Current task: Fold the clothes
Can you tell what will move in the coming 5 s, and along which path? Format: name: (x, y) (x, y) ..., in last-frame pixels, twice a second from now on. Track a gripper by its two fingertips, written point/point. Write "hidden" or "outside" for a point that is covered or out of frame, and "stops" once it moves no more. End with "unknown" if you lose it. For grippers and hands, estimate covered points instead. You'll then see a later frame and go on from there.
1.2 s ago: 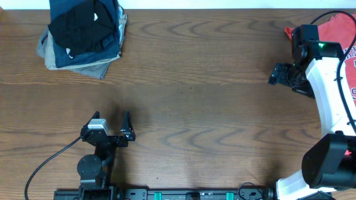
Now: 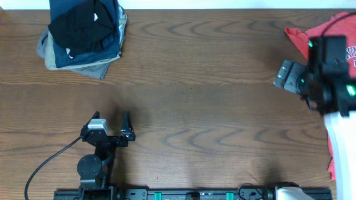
robot's right gripper: (283, 73)/(317, 86) (298, 102)/(332, 115) (271, 106)/(298, 109) (265, 105)/(292, 106) (259, 110)/(287, 111) stops

